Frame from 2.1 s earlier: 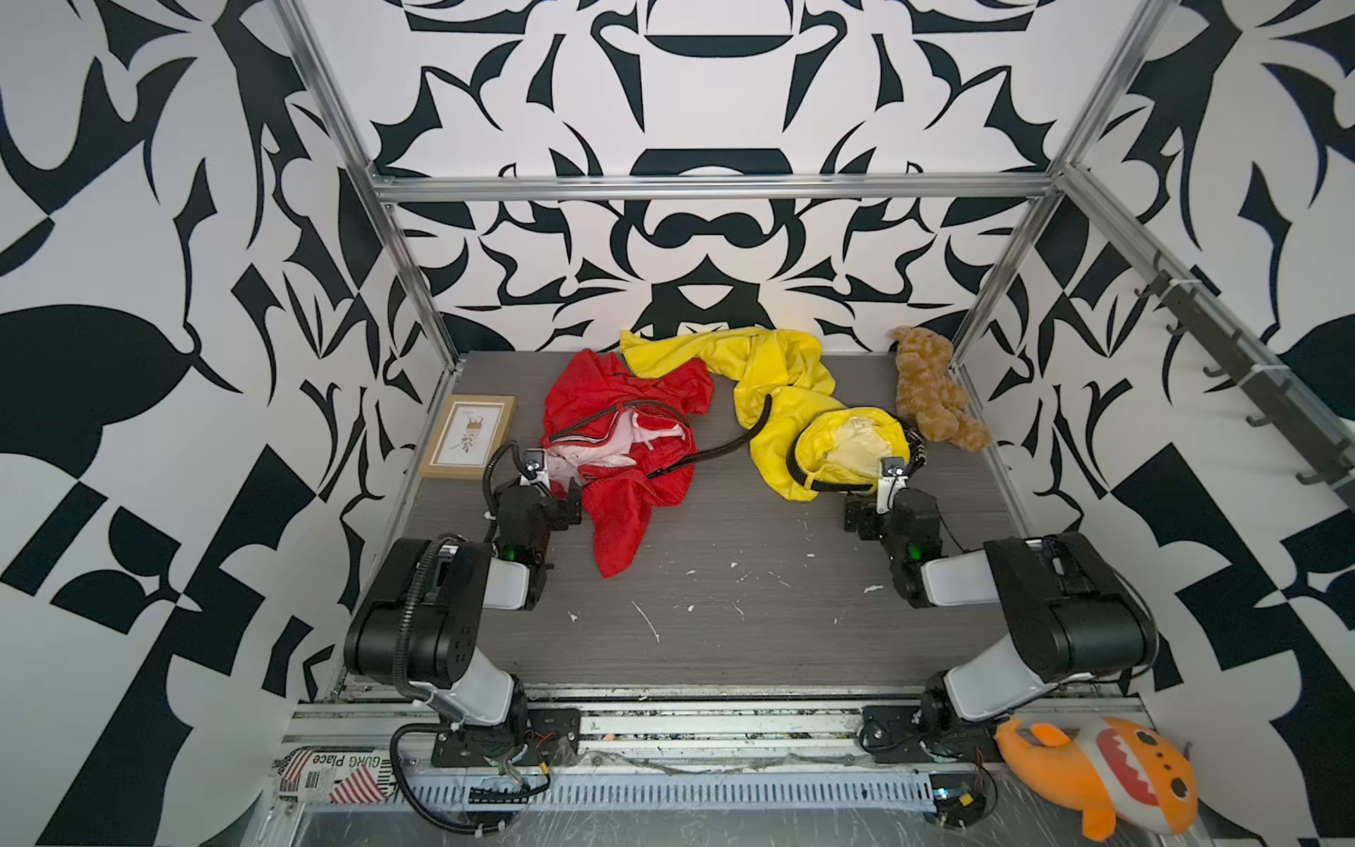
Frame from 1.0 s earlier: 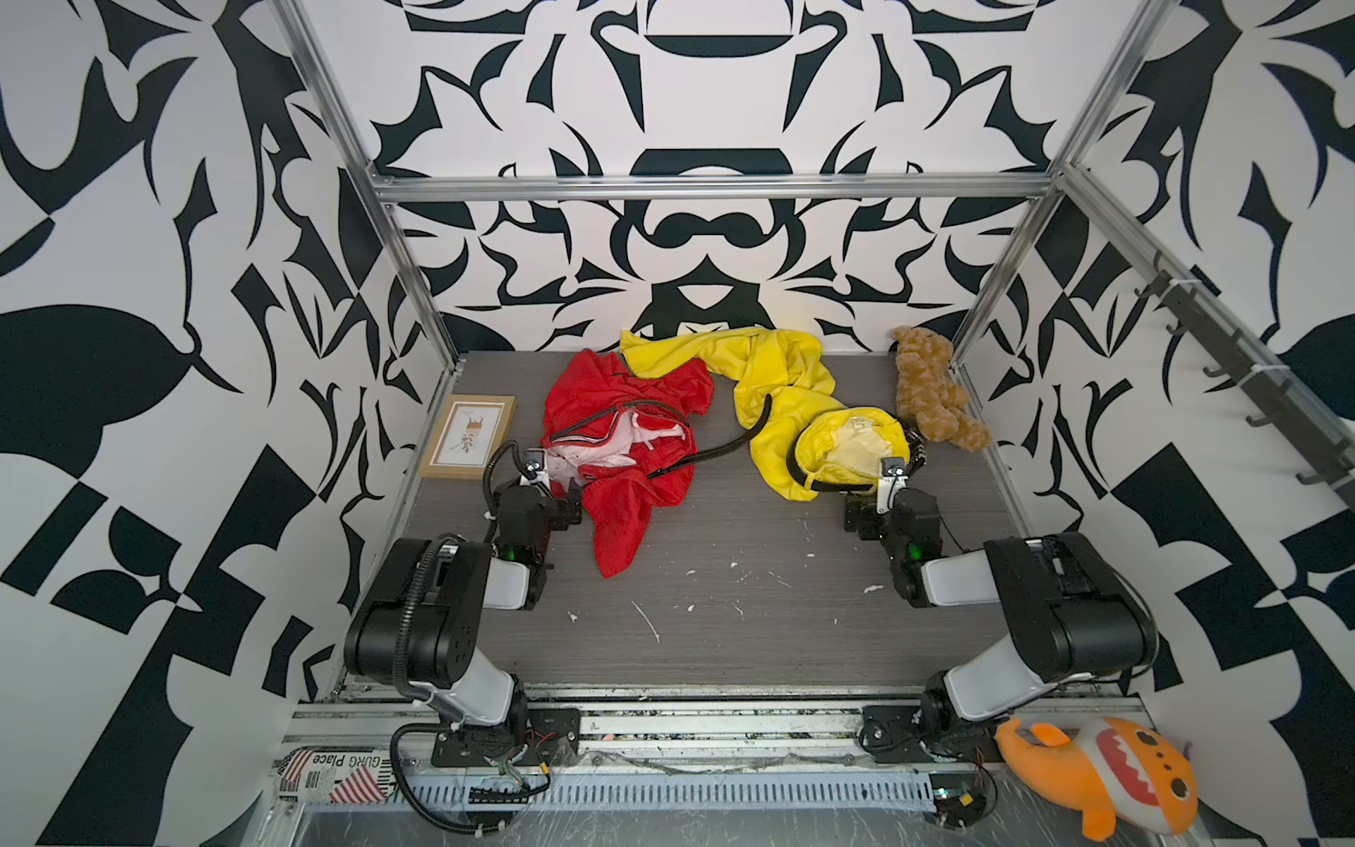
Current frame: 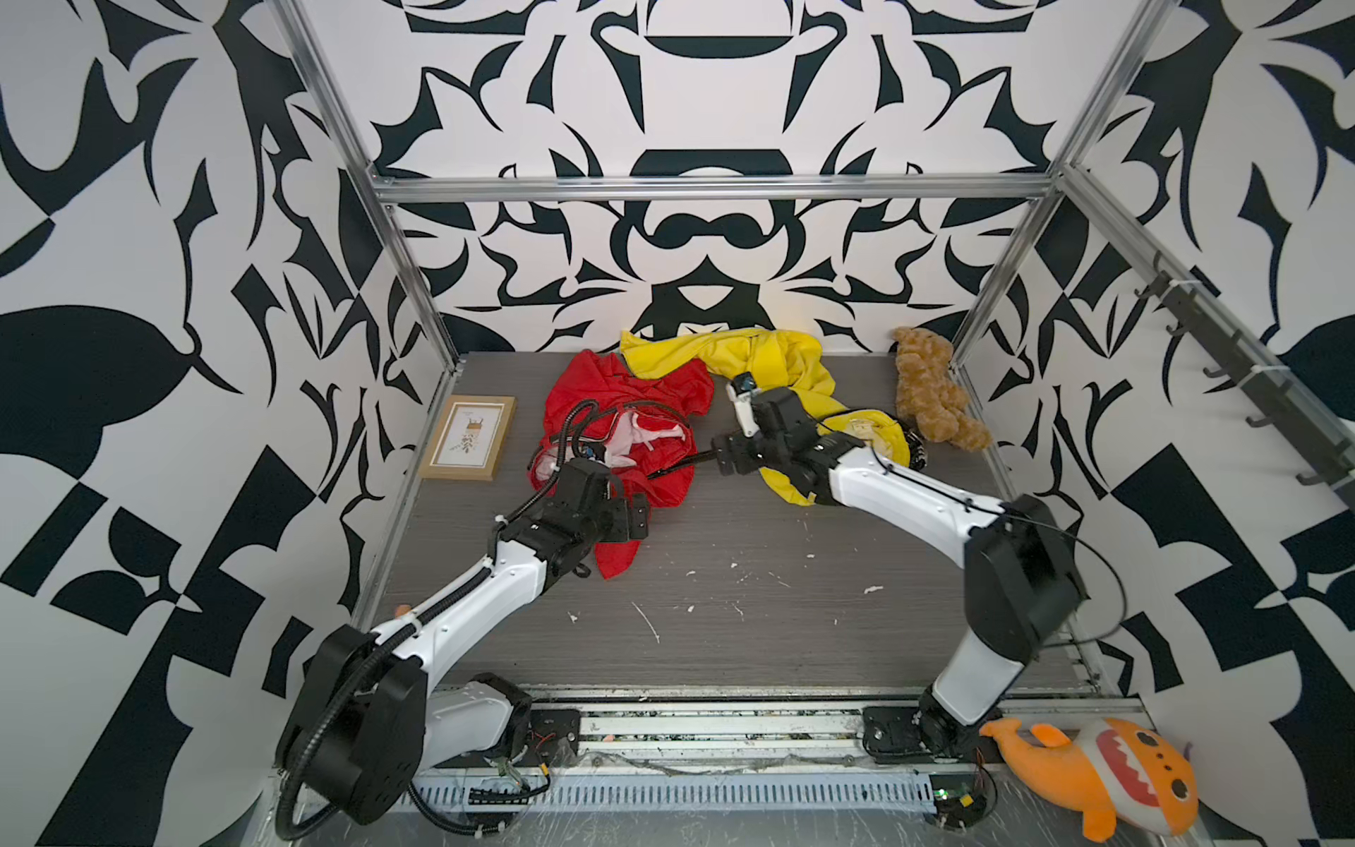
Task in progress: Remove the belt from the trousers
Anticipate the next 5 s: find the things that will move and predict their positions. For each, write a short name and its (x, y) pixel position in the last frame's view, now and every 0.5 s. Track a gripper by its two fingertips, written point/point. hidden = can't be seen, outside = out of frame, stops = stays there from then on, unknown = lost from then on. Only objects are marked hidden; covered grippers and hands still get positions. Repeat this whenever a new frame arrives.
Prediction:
red trousers: (625, 445) (640, 458) (656, 471) (671, 485) (682, 525) (690, 534) (697, 534) (703, 527) (696, 523) (688, 519) (683, 522)
black belt: (654, 438) (666, 440) (678, 441) (690, 443) (701, 444) (699, 440) (720, 436) (703, 443) (675, 478) (648, 513) (631, 531)
robot's left gripper: (594, 504)/(645, 502) (604, 535)/(628, 528) (566, 529)/(587, 520) (569, 442)/(627, 443) (685, 483)/(733, 513) (677, 489)/(724, 518) (694, 496)/(698, 500) (681, 463)/(686, 465) (675, 418)/(679, 419) (686, 494)/(690, 495) (664, 557)/(668, 557)
robot's right gripper: (716, 446)/(761, 428) (658, 444)/(684, 429) (698, 455)/(701, 454) (731, 420)/(734, 419) (728, 421)/(731, 421) (731, 410)/(735, 410) (762, 413)/(768, 413) (807, 434)/(862, 424) (746, 552)/(783, 541) (703, 516)/(738, 514) (675, 455)/(719, 443)

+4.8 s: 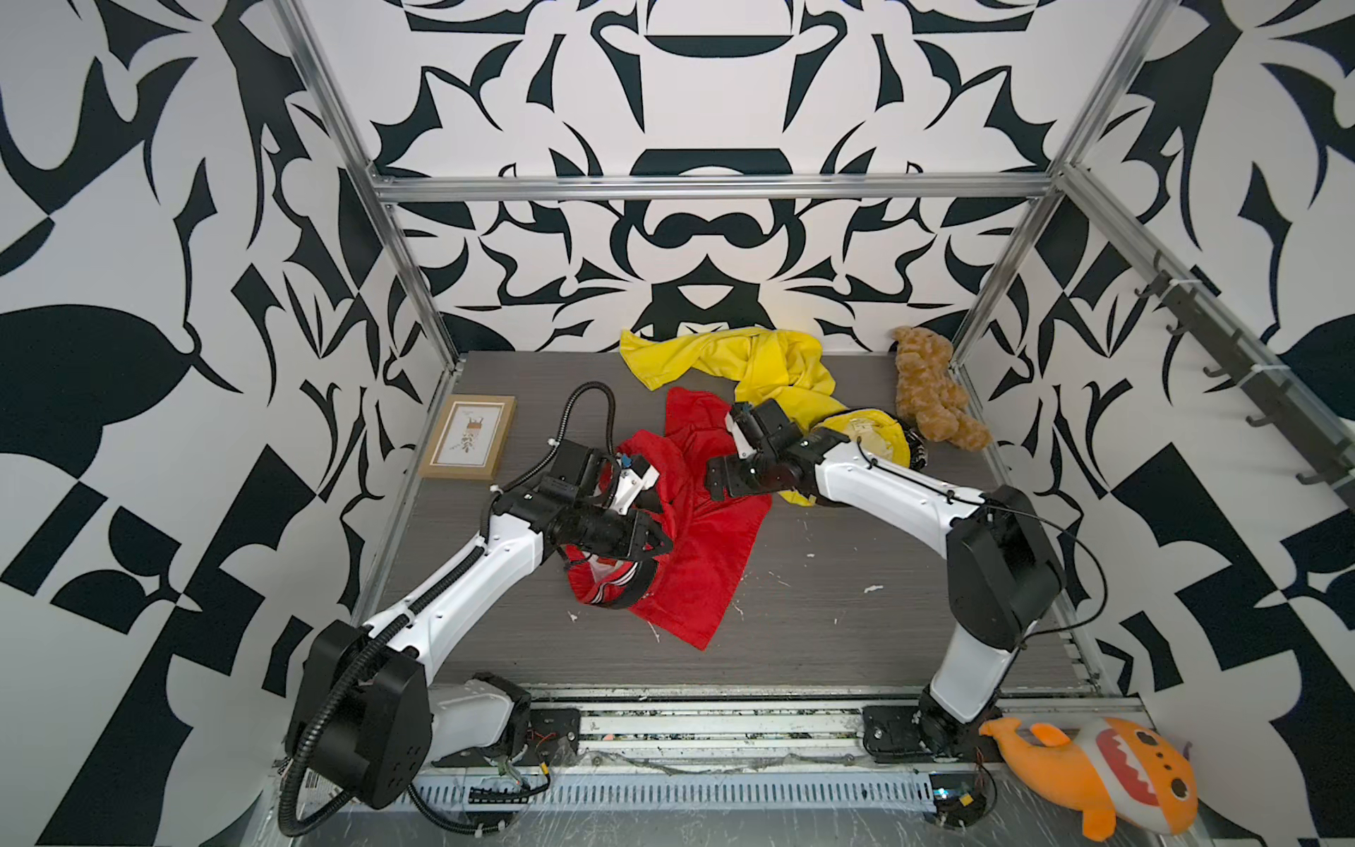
red trousers: (684, 517) (682, 529) (715, 534) (743, 545) (747, 550) (750, 551) (754, 554) (756, 555) (741, 593) (726, 603) (710, 572)
black belt: (631, 534) (631, 528) (658, 490) (687, 477) (688, 473) (678, 468) (680, 473) (684, 481) (690, 474) (689, 459) (676, 432)
black belt: (862, 453) (862, 453) (881, 454) (905, 462) stops
robot's left gripper: (667, 546)/(672, 546) (663, 556)/(668, 556) (652, 515)/(657, 515) (679, 509)/(682, 510) (669, 500)/(673, 502) (664, 482)/(674, 490) (616, 466)/(664, 485) (653, 552)/(683, 550) (627, 500)/(648, 499) (627, 481)/(652, 483) (615, 457)/(661, 462)
robot's right gripper: (704, 487)/(748, 481) (643, 468)/(683, 455) (690, 463)/(692, 463) (753, 517)/(755, 518) (750, 523)/(786, 516) (713, 484)/(736, 437) (718, 478)/(743, 451) (717, 480)/(746, 466) (707, 525)/(738, 519) (699, 520)/(730, 509) (670, 447)/(699, 444)

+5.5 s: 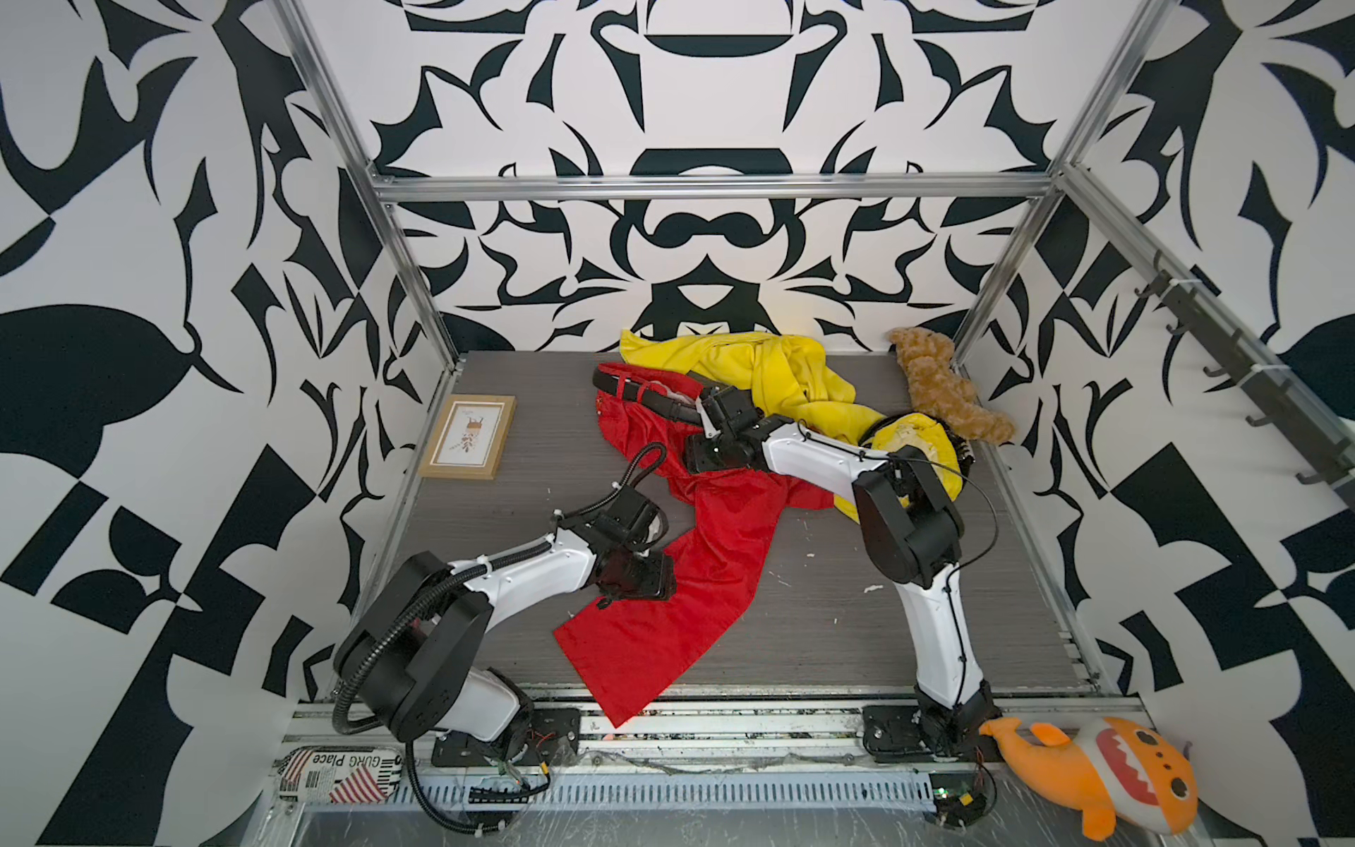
black belt: (663, 404) (692, 436) (692, 436) (692, 436) (692, 436) (694, 434) (706, 436) (731, 446) (726, 442) (715, 438) (710, 428)
robot's left gripper: (644, 587)/(674, 588) (617, 527)/(636, 524) (615, 517)/(640, 514) (618, 502)/(647, 499) (632, 499)/(662, 496) (641, 486)/(671, 484) (659, 470)/(700, 464) (670, 467)/(708, 461) (707, 455)/(707, 455) (668, 436)/(670, 436) (668, 438)/(669, 438)
robot's right gripper: (683, 457)/(711, 454) (720, 507)/(754, 500) (714, 472)/(754, 452) (689, 477)/(711, 441) (707, 460)/(729, 422) (709, 469)/(722, 440) (713, 458)/(722, 438) (736, 485)/(748, 466) (742, 490)/(755, 472) (736, 488)/(759, 461) (701, 479)/(733, 440)

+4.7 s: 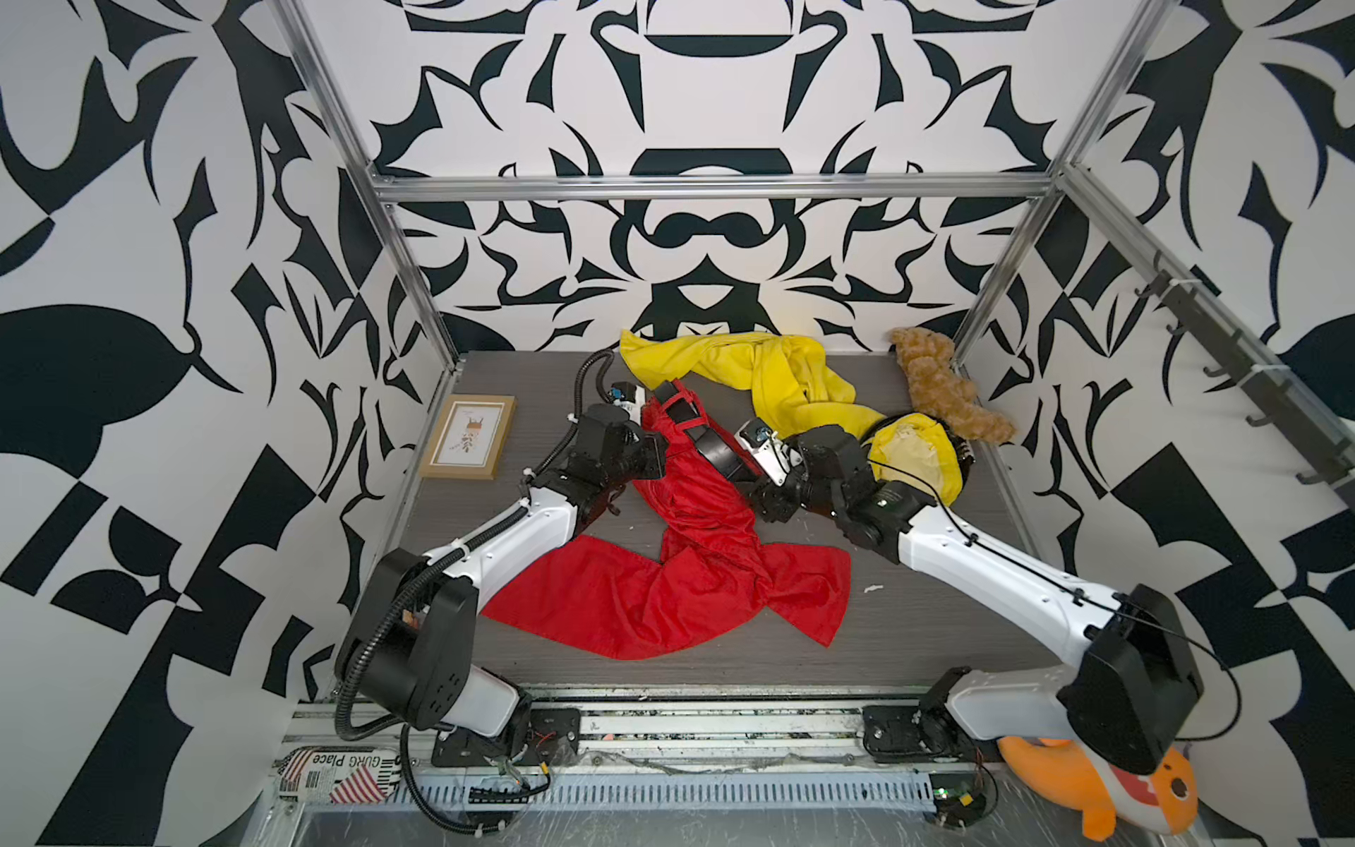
red trousers: (677, 546) (665, 536) (648, 523) (640, 530) (650, 564) (659, 578) (662, 576) (658, 577) (653, 581) (656, 575) (661, 568)
black belt: (711, 440) (708, 414) (704, 378) (706, 381) (718, 428) (723, 434) (727, 430) (717, 434) (712, 437) (707, 434) (709, 425)
robot's left gripper: (665, 440)/(666, 440) (666, 438)/(668, 438) (648, 424)/(649, 424) (648, 382)/(650, 382) (615, 419)/(665, 429) (673, 385)/(710, 414) (697, 379)/(698, 380) (654, 393)/(656, 393) (646, 401)/(647, 402) (636, 419)/(638, 420) (647, 407)/(648, 408)
robot's right gripper: (734, 487)/(763, 454) (698, 467)/(721, 438) (702, 443)/(714, 423) (710, 391)/(723, 370) (709, 430)/(719, 410) (709, 430)/(717, 409) (723, 424)/(740, 403) (733, 504)/(773, 478) (686, 572)/(721, 557) (693, 513)/(728, 504) (710, 481)/(743, 464)

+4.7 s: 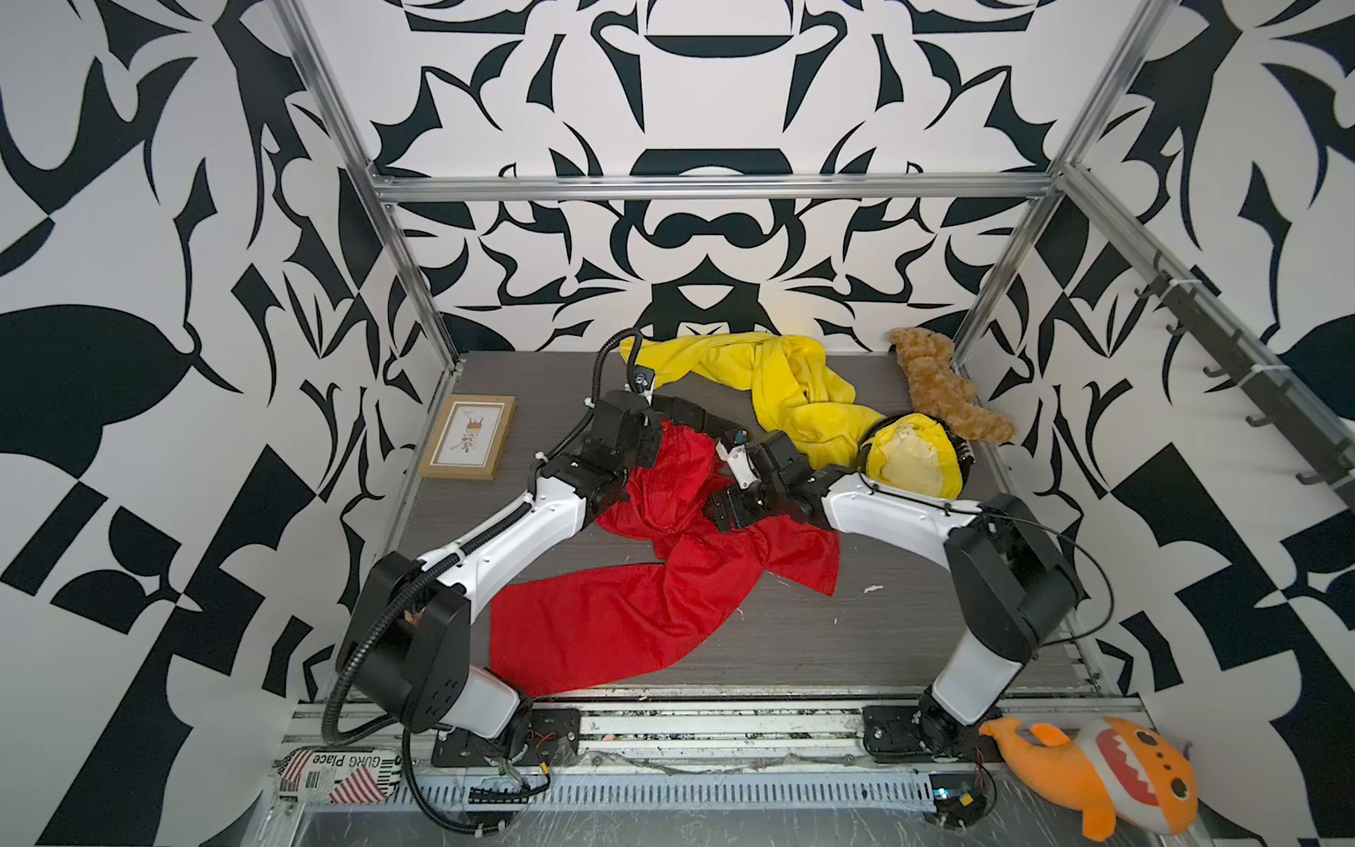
robot's left gripper: (639, 418)/(640, 418) (651, 404)/(653, 405) (667, 398)/(669, 399) (672, 398)/(673, 399) (672, 399)/(674, 399) (672, 399)/(674, 400) (665, 405)/(666, 405) (668, 422)/(669, 423) (654, 419)/(670, 424) (671, 401)/(705, 423) (684, 401)/(685, 402)
robot's right gripper: (701, 513)/(737, 498) (712, 453)/(739, 438) (721, 422)/(754, 396) (692, 445)/(716, 400) (682, 426)/(702, 387) (688, 415)/(700, 392) (694, 419)/(704, 399) (700, 432)/(709, 412) (707, 430)/(714, 410) stops

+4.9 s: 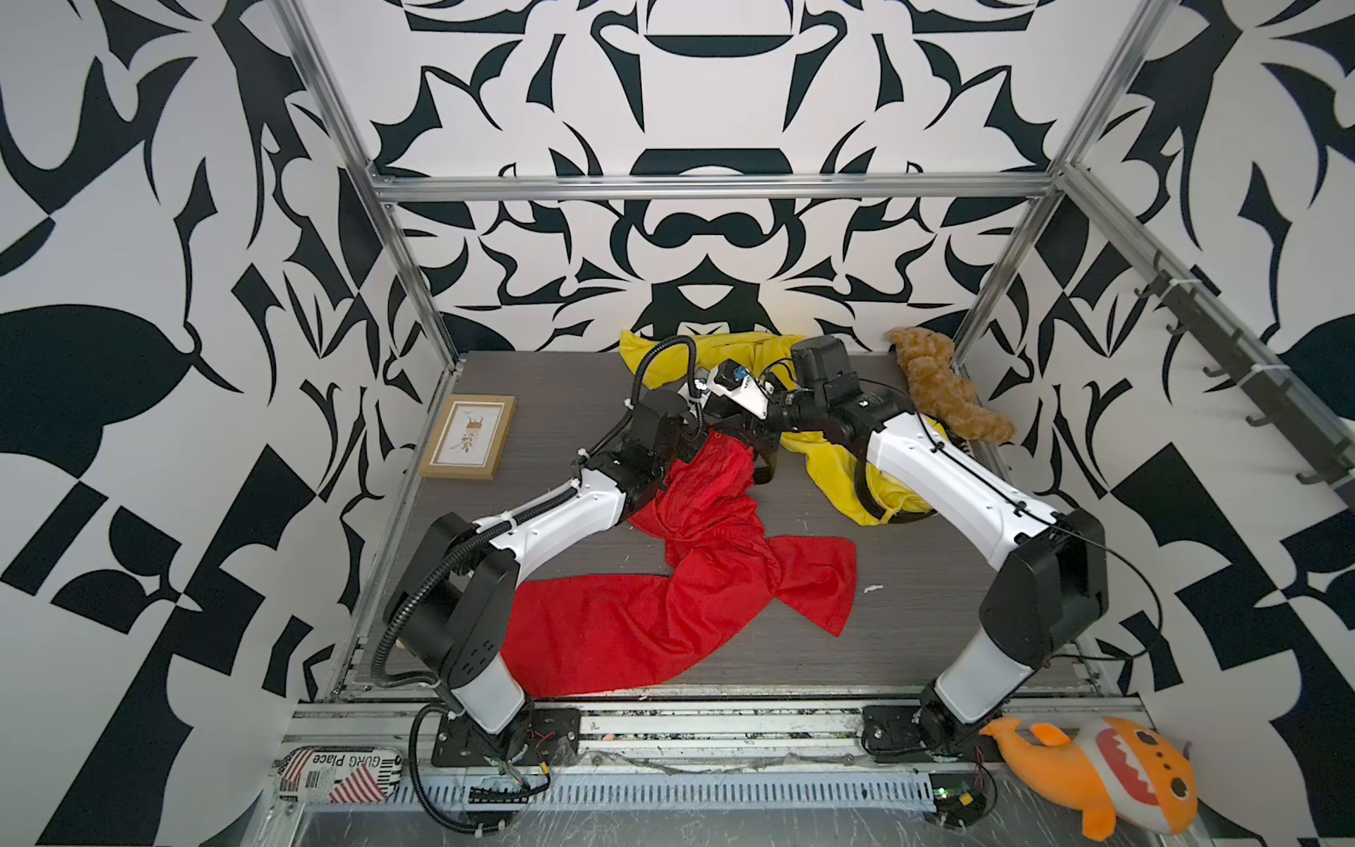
black belt: (728, 426) (713, 407) (700, 389) (717, 386) (717, 386) (652, 380) (668, 375) (703, 386) (726, 398) stops
robot's left gripper: (686, 403)/(688, 404) (630, 388)/(631, 388) (606, 397)/(653, 403) (651, 360)/(696, 396) (691, 360)/(692, 361) (570, 359)/(571, 359) (569, 367)/(622, 369) (664, 416)/(714, 435) (731, 453)/(739, 456) (715, 434)/(753, 447) (753, 390)/(764, 393)
robot's right gripper: (714, 426)/(720, 405) (722, 412)/(730, 391) (735, 408)/(744, 389) (732, 407)/(741, 388) (731, 408)/(740, 388) (731, 408)/(740, 388) (737, 401)/(748, 383) (738, 388)/(751, 373) (736, 377)/(750, 362) (722, 349)/(738, 335) (719, 349)/(736, 336)

